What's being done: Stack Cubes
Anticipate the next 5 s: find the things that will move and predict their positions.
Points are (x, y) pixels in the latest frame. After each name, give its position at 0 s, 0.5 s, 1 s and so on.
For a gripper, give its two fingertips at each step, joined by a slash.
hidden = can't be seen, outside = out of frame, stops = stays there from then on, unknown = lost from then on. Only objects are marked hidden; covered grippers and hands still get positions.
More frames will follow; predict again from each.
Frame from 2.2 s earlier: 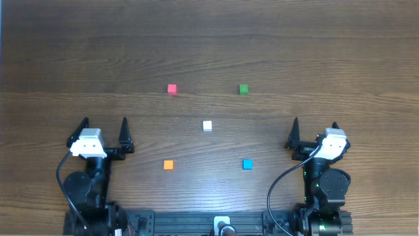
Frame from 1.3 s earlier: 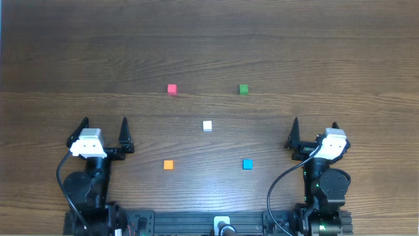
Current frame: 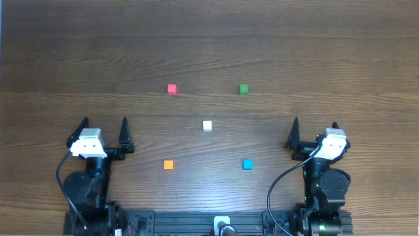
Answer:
robot's left gripper: (89, 118)/(124, 119) (86, 116)/(121, 115) (95, 87)/(130, 89) (135, 75)/(165, 68) (151, 90)/(180, 88) (155, 90)/(183, 88) (157, 90)/(184, 90) (160, 91)/(182, 91) (163, 90)/(181, 90) (168, 90)/(181, 91) (171, 90)/(178, 91)

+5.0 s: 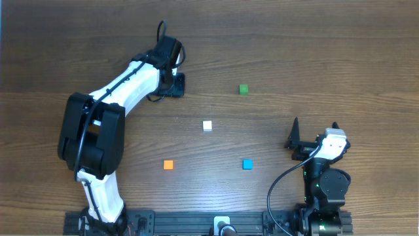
robot's left gripper: (171, 90)/(178, 91) (168, 96)/(174, 96) (194, 110)/(202, 110) (207, 118)/(214, 118) (206, 120)/(213, 120) (206, 122)/(213, 121) stops

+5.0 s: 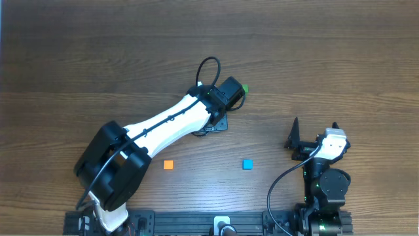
robot's left gripper: (205, 125)/(212, 124) (201, 125)/(217, 124) (193, 124)/(223, 120) (166, 137)/(201, 131) (154, 164)/(184, 159) (156, 167)/(182, 163) (156, 168)/(180, 164) (163, 169)/(176, 167) (165, 168)/(174, 167) (166, 168)/(172, 167) (187, 115)/(195, 114)

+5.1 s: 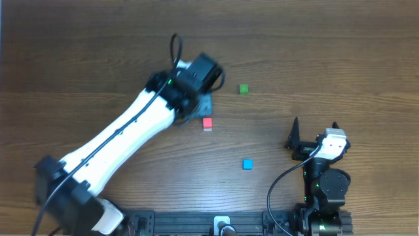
robot's left gripper: (194, 105)/(202, 104) (202, 114)/(210, 113) (204, 120)/(211, 119) (204, 123)/(211, 122) (205, 123)/(212, 123) (205, 123)/(212, 123) (205, 124)/(212, 123) (206, 124)/(212, 123) (205, 124)/(213, 123) (198, 124)/(220, 123) (184, 100)/(216, 94)

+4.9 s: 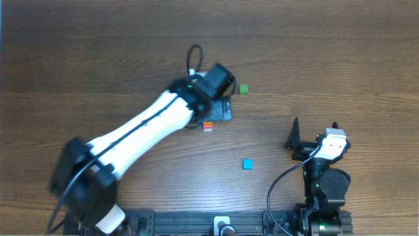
robot's left gripper: (192, 112)/(223, 108) (129, 65)/(166, 54) (63, 74)/(101, 62) (81, 101)/(114, 98) (101, 113)/(131, 113) (101, 116)/(132, 116) (103, 117)/(136, 120) stops

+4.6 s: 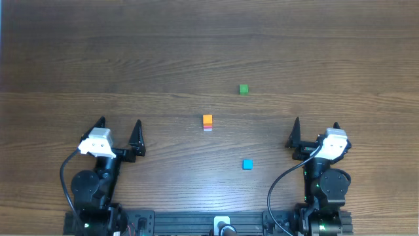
green cube: (244, 89) (244, 89) (244, 89) (244, 89) (244, 89) (244, 89) (244, 89) (244, 89) (244, 89) (244, 89) (240, 80)
robot's right gripper: (298, 119)/(334, 123) (293, 111)/(330, 113) (266, 82)/(301, 78) (228, 90)/(260, 86) (225, 94)/(255, 92) (227, 88)/(255, 87) (231, 87)/(258, 87) (232, 91)/(255, 92) (238, 91)/(248, 92) (240, 91)/(246, 91) (238, 82)/(244, 81)

